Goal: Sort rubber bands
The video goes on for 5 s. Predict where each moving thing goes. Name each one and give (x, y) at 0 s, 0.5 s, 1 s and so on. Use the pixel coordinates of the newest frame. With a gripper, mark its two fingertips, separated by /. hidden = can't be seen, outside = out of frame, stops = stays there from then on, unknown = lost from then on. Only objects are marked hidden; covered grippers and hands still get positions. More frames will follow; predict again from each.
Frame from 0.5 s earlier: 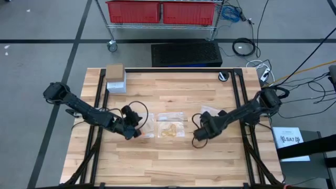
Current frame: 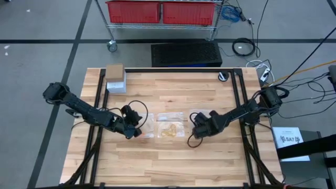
robot's left gripper: (142, 117)/(142, 117) (142, 118)/(142, 118) (136, 114)/(136, 115) (133, 112)/(133, 113) (129, 103)/(129, 103) (131, 112)/(131, 112) (132, 101)/(132, 101) (131, 96)/(131, 97) stops
robot's right gripper: (201, 124)/(201, 124) (204, 126)/(204, 126) (206, 117)/(206, 117) (202, 115)/(202, 115) (211, 98)/(211, 98) (213, 99)/(213, 99) (212, 99)/(212, 99) (211, 95)/(211, 95) stops

